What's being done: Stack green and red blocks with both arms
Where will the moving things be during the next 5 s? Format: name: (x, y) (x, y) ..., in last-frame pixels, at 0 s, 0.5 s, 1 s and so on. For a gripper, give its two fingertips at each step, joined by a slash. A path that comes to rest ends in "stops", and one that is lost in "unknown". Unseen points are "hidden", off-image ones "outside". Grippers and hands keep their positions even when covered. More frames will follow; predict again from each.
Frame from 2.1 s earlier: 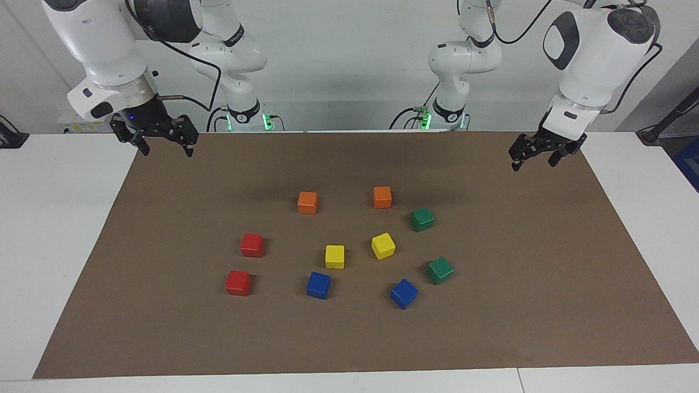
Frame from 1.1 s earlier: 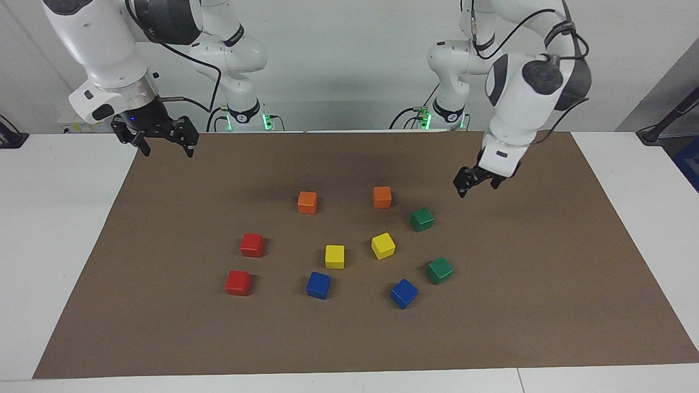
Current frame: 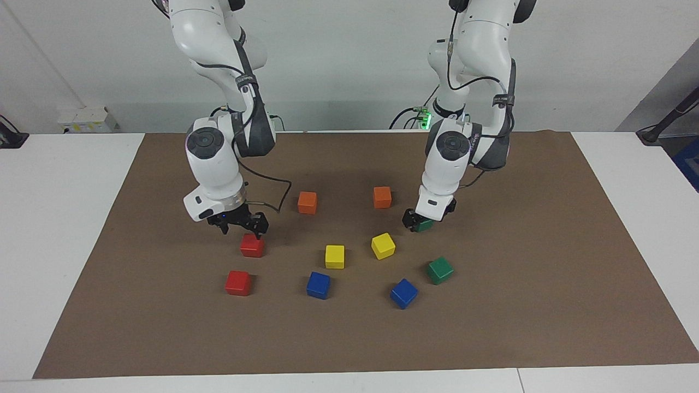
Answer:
red block: (252, 245) (252, 245) (250, 246) (213, 246) (194, 256) (191, 260) (197, 263) (200, 264) (200, 264) (200, 264) hidden
green block: (422, 219) (428, 221) (479, 225) (520, 235) stops
green block: (439, 270) (439, 270) (439, 270) (439, 270) (439, 270) (439, 270) (439, 270) (439, 270) (465, 260) (519, 233) (532, 221)
robot's left gripper: (413, 230)/(438, 221) (416, 228)/(431, 223) (495, 235)/(512, 232) (514, 241)/(530, 239) (509, 245)/(537, 242) (452, 267)/(480, 255) (442, 283)/(465, 267) (434, 283)/(456, 267) (449, 275)/(464, 267) (523, 229)/(541, 227) (518, 231)/(536, 230)
robot's right gripper: (226, 232)/(257, 237) (233, 241)/(262, 246) (240, 242)/(260, 245) (207, 241)/(226, 243) (187, 250)/(205, 253) (188, 254)/(206, 258) (205, 250)/(234, 257) (217, 260)/(246, 268) (222, 274)/(253, 282) (222, 282)/(252, 290) (229, 286)/(246, 291)

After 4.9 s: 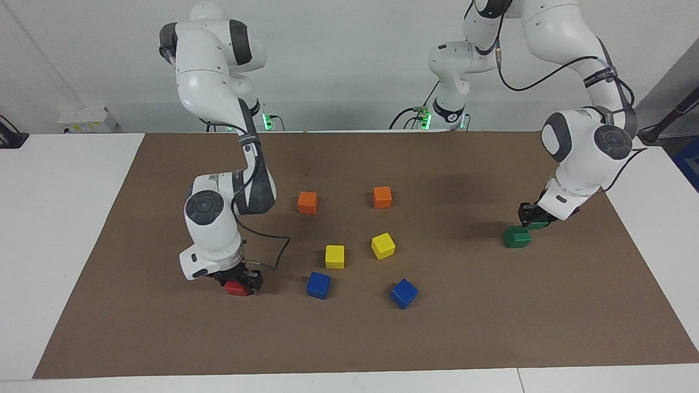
red block: (238, 283) (234, 280) (197, 255) stops
green block: (535, 218) (524, 228) stops
robot's left gripper: (521, 229)/(539, 228) (517, 233)/(535, 232) (517, 235)/(535, 234) (515, 234)/(535, 233) (519, 227)/(550, 225) (535, 182)/(570, 181) (530, 167)/(565, 165) (528, 165)/(562, 163) (531, 155)/(566, 154) (523, 157)/(559, 156) (526, 161)/(562, 160)
robot's right gripper: (229, 286)/(247, 291) (222, 277)/(240, 282) (187, 253)/(206, 256) (187, 262)/(206, 263) (187, 261)/(206, 262) (186, 262)/(205, 264) (178, 259)/(211, 261) (164, 198)/(201, 200) (156, 154)/(195, 157) (158, 145)/(197, 147) (157, 143)/(197, 145)

